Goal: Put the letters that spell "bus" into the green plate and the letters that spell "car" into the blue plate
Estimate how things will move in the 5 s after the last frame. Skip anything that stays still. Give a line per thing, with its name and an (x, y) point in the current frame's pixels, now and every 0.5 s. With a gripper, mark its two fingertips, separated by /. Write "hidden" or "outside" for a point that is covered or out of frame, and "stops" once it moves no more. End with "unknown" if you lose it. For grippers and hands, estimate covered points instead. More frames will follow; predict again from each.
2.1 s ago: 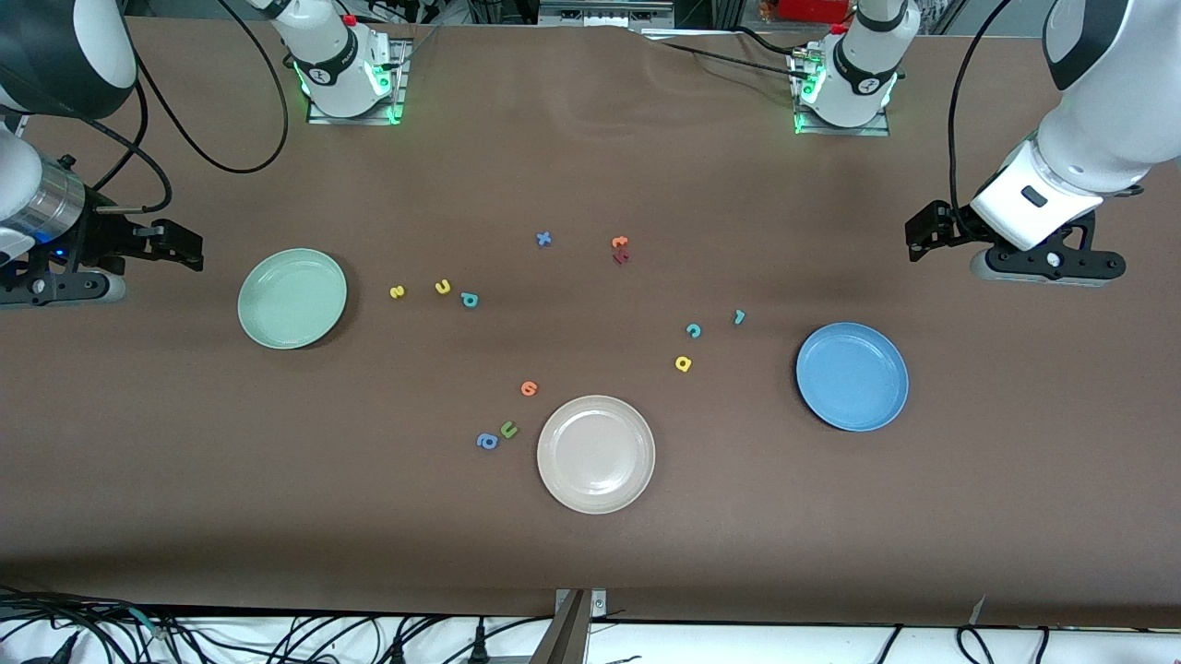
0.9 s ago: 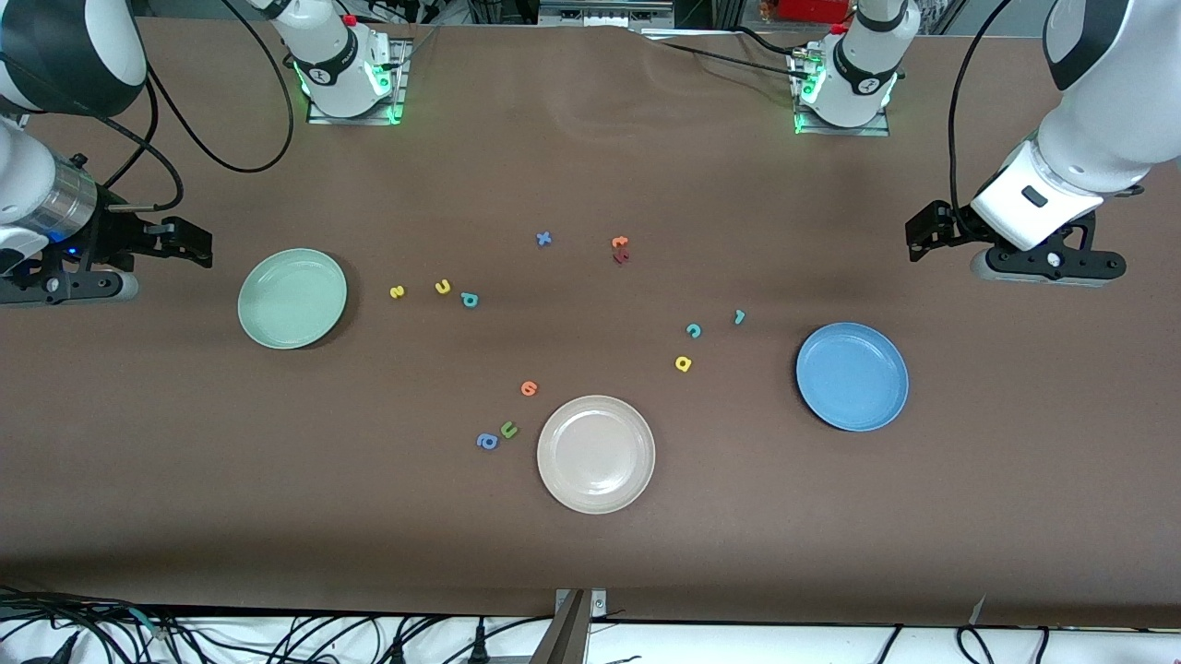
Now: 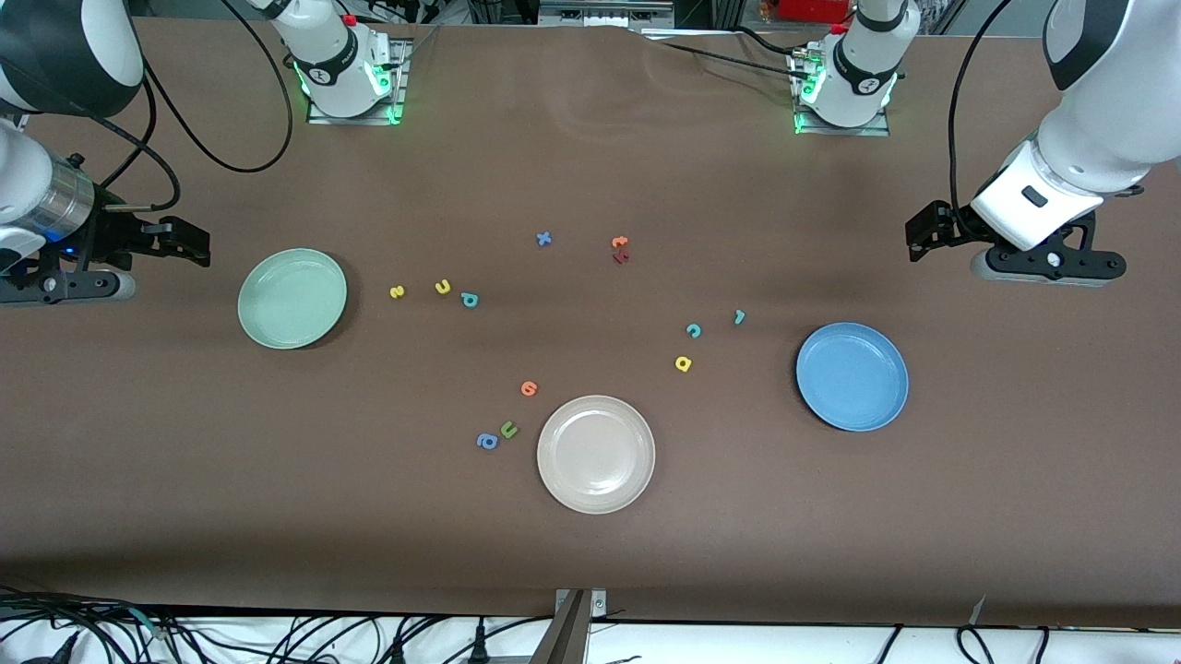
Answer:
robot's right gripper: (134, 264)/(205, 260) (134, 264)/(205, 260) (134, 264)/(205, 260) (134, 264)/(205, 260) (134, 264)/(205, 260) (134, 264)/(205, 260) (134, 264)/(205, 260) (134, 264)/(205, 260) (135, 264)/(206, 260) (162, 263)/(231, 258) (253, 267)/(317, 272)

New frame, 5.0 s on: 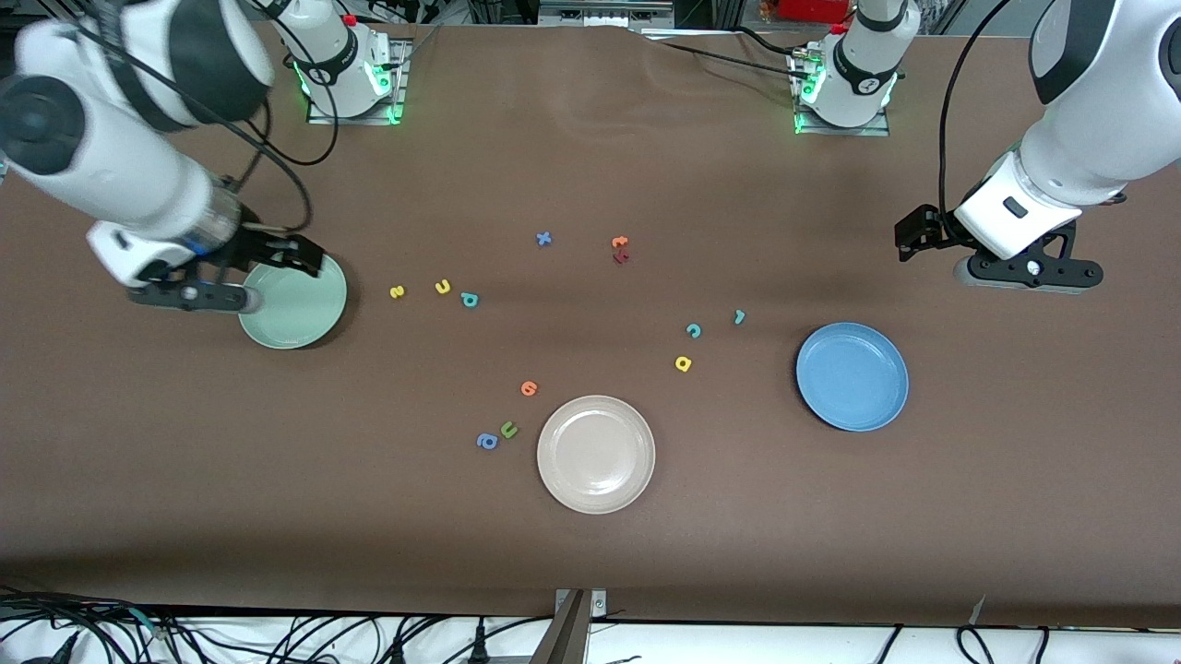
robot's left gripper: (903, 254)/(973, 260) (903, 254)/(973, 259) (899, 254)/(968, 260) (895, 253)/(963, 259) (858, 263)/(923, 272) (763, 296)/(820, 300) (726, 316)/(776, 318) (715, 306)/(761, 307) (719, 313)/(756, 317) (733, 318)/(742, 319) (755, 318)/(763, 318)
robot's right gripper: (251, 266)/(314, 271) (324, 290)/(378, 296) (344, 282)/(394, 288) (354, 287)/(402, 293) (371, 297)/(417, 300) (375, 296)/(421, 299) (377, 300)/(419, 300) (383, 299)/(417, 298) (383, 293)/(415, 292) (392, 293)/(408, 292) (389, 293)/(402, 293)

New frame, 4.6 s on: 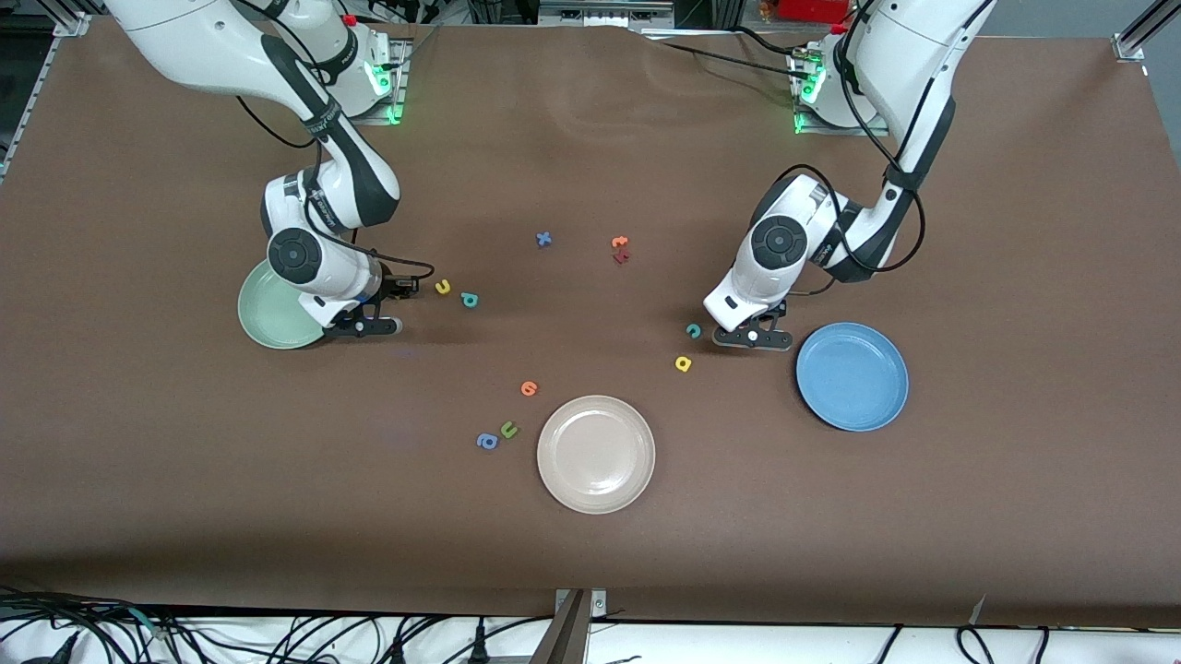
robot's left gripper: (734, 318)/(742, 319) (766, 320)/(775, 320) (834, 348)/(845, 348) (798, 345)/(836, 347) (709, 333)/(759, 328) (674, 318)/(718, 316) (680, 323)/(705, 325) (680, 324)/(704, 326) (680, 328)/(702, 330) (684, 330)/(698, 331) (709, 333)/(724, 334)
robot's right gripper: (393, 292)/(407, 292) (381, 293)/(395, 293) (286, 297)/(302, 298) (289, 300)/(304, 300) (265, 304)/(310, 304) (315, 291)/(366, 295) (389, 279)/(438, 284) (414, 280)/(460, 284) (423, 277)/(467, 278) stops

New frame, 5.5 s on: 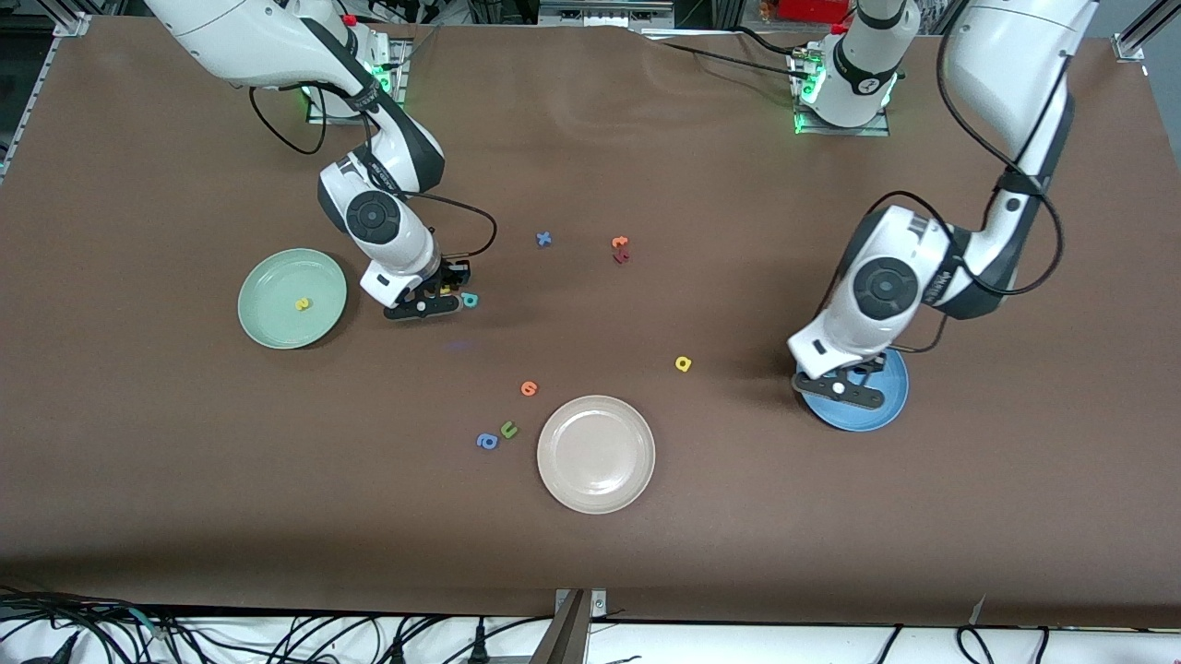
yellow letter u: (443, 286) (443, 286) hidden hidden hidden hidden hidden (286, 291) stops
robot's left gripper: (818, 363)/(836, 368) (801, 357)/(847, 369) (712, 357)/(764, 361) (680, 357)/(722, 371) (667, 349)/(699, 365) (672, 350)/(694, 363) (682, 358)/(686, 360) (684, 362)/(699, 371) (665, 360)/(687, 370) stops
robot's right gripper: (433, 289)/(456, 285) (437, 289)/(451, 287) (389, 296)/(404, 295) (289, 292)/(305, 291) (260, 293)/(275, 291) (255, 296)/(299, 292) (346, 285)/(397, 290) (447, 291)/(491, 296) (448, 298)/(483, 300) (449, 292)/(483, 294) (458, 294)/(482, 295)

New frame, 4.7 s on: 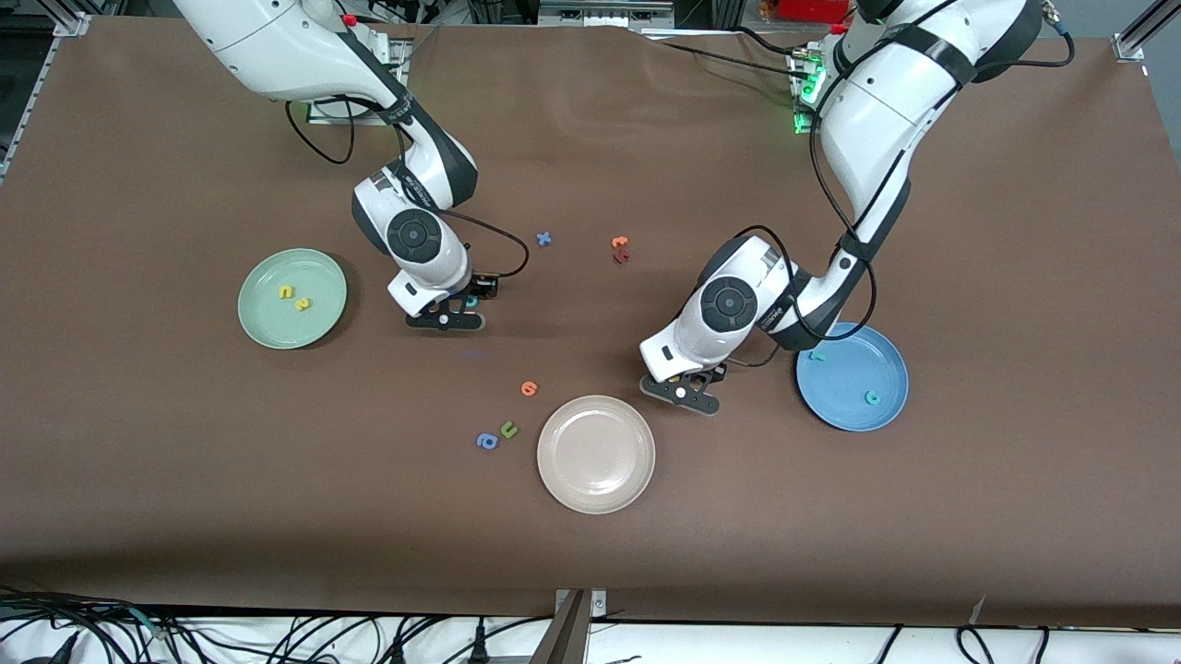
teal letter b: (469, 299) (469, 299) (469, 299) hidden hidden hidden (312, 290) stops
robot's left gripper: (661, 367)/(685, 376) (661, 367)/(684, 375) (664, 369)/(681, 375) (672, 374)/(687, 380) (731, 374)/(746, 380) (818, 373)/(833, 381) (828, 362)/(858, 376) (880, 335)/(943, 355) (945, 285)/(1024, 298) (950, 259)/(1029, 270) (947, 252)/(1025, 260)
robot's right gripper: (452, 293)/(484, 294) (458, 294)/(482, 295) (463, 295)/(479, 295) (463, 296)/(479, 295) (427, 304)/(444, 304) (312, 303)/(331, 301) (286, 281)/(303, 279) (275, 286)/(315, 279) (214, 299)/(271, 291) (133, 277)/(204, 271) (108, 264)/(180, 260)

